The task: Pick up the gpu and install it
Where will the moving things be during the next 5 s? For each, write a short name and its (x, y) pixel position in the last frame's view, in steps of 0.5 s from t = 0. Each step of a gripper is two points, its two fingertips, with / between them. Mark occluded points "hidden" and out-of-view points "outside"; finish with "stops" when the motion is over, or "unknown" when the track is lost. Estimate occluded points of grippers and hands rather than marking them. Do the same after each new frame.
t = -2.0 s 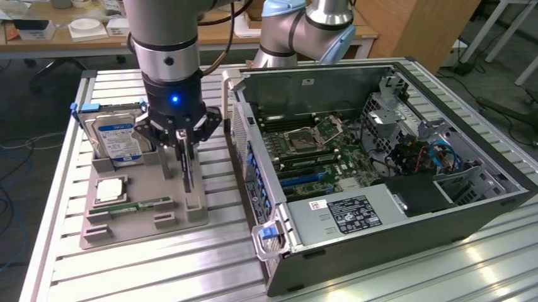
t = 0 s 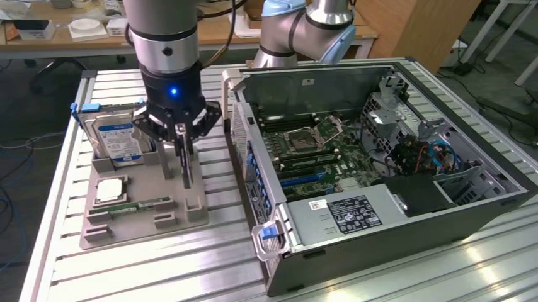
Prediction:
black graphics card: (185, 154) (185, 152) (184, 149) (184, 145) (183, 142) (183, 139) (182, 136) (182, 133) (181, 130) (181, 128) (181, 125)
gripper: (189, 153)/(180, 155) (189, 151)/(179, 153) (189, 148)/(179, 150) (188, 145)/(178, 147) (188, 142)/(178, 144) (188, 139)/(177, 141) (187, 137)/(177, 138) (187, 134)/(177, 135) (187, 132)/(176, 133) (187, 129)/(176, 130) (186, 127)/(176, 128)

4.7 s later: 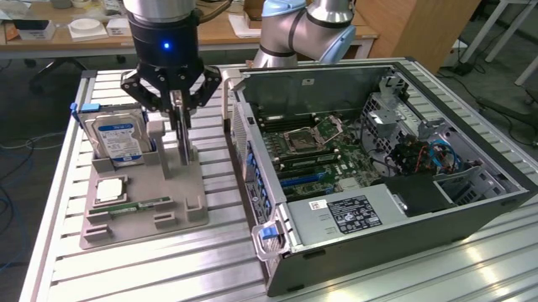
black graphics card: (181, 127) (181, 124) (180, 122) (180, 119) (180, 117) (180, 114) (179, 111) (179, 109) (179, 106) (178, 104) (178, 101)
gripper: (186, 128)/(176, 129) (186, 126)/(176, 127) (186, 123)/(175, 124) (186, 121)/(175, 122) (186, 119)/(175, 120) (185, 116)/(174, 117) (185, 114)/(174, 115) (185, 111)/(174, 113) (185, 109)/(173, 110) (184, 106)/(173, 108) (184, 104)/(173, 105)

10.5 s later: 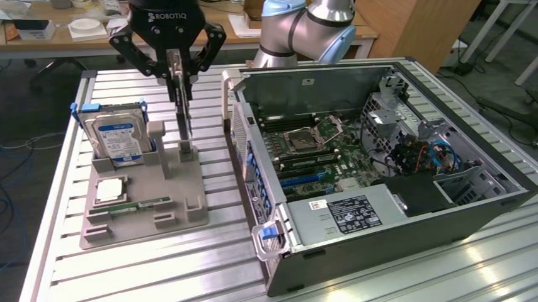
black graphics card: (180, 95) (183, 94) (185, 94) (188, 94) (191, 94) (195, 93) (198, 93) (201, 93) (204, 92) (208, 92) (211, 92)
gripper: (187, 101)/(175, 103) (190, 101)/(178, 102) (192, 101)/(180, 102) (194, 101)/(182, 102) (197, 101)/(185, 102) (200, 100)/(188, 101) (203, 100)/(191, 101) (206, 100)/(195, 101) (209, 99)/(198, 101) (212, 99)/(201, 100) (215, 99)/(204, 100)

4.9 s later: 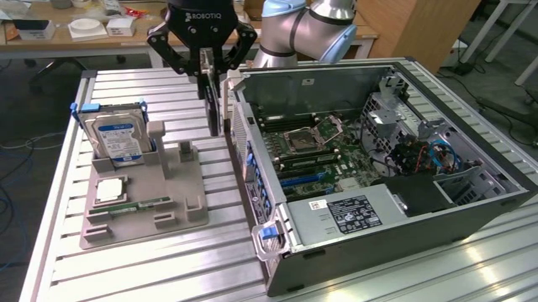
black graphics card: (210, 92) (213, 92) (217, 92) (220, 91) (223, 91) (226, 91) (230, 91) (233, 91) (235, 90) (239, 90) (243, 90)
gripper: (214, 99)/(203, 100) (217, 99)/(206, 100) (220, 98)/(209, 100) (223, 98)/(212, 99) (226, 98)/(215, 99) (229, 98)/(218, 99) (232, 97)/(221, 98) (234, 97)/(223, 98) (237, 97)/(226, 98) (240, 97)/(229, 98) (244, 96)/(233, 97)

